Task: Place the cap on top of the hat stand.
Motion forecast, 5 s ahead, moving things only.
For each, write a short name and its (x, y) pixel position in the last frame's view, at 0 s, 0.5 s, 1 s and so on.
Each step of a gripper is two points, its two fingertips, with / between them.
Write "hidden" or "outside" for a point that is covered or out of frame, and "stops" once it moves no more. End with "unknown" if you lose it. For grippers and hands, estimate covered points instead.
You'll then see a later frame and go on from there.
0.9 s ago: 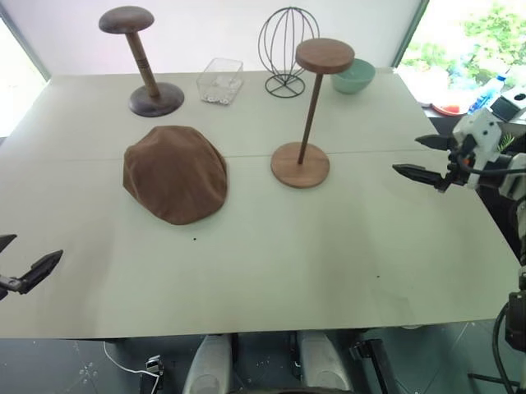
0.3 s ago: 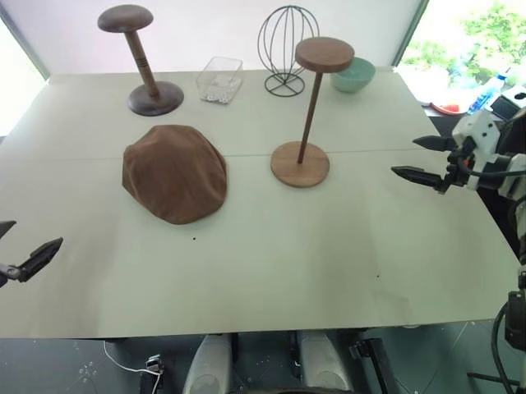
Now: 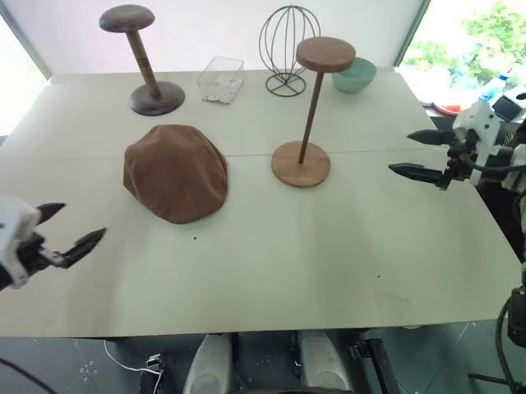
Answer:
brown flat cap: (175, 174) (175, 174) (176, 174) (179, 172) (172, 150) (169, 43) hidden (321, 52) (326, 58) (317, 73) (313, 80)
left gripper: (66, 204)/(106, 228) (136, 199)/(160, 231) (181, 197)/(196, 231) (197, 188)/(205, 217) (181, 168)/(185, 178) (147, 59)/(150, 70) (289, 0)/(292, 0) (298, 73)/(296, 80) (311, 76)/(309, 82) (276, 17)/(294, 94) (224, 71)/(235, 133)
right gripper: (407, 136)/(388, 166) (373, 148)/(364, 192) (358, 149)/(351, 199) (355, 148)/(348, 198) (358, 136)/(351, 186) (388, 88)/(377, 139) (453, 43)/(436, 83) (465, 44)/(445, 80) (450, 50)/(428, 88) (401, 90)/(378, 142) (362, 85)/(338, 149)

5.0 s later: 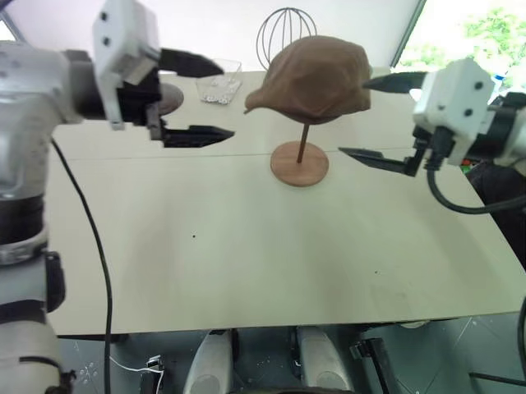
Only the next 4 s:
brown flat cap: (313, 80) (313, 80) (313, 79) (313, 70) (316, 39) (324, 53) (307, 73) (307, 83) (304, 85)
left gripper: (224, 71)/(235, 133) (183, 84)/(186, 123) (175, 78)/(178, 114) (178, 77)/(181, 115) (178, 74)/(183, 110) (175, 58)/(183, 95) (176, 48)/(185, 85) stops
right gripper: (362, 85)/(338, 149) (307, 77)/(288, 138) (293, 79)/(281, 126) (294, 81)/(293, 100) (324, 29)/(319, 56) (336, 57)/(335, 79) (321, 82)/(322, 103) (346, 57)/(316, 126) (409, 76)/(370, 135)

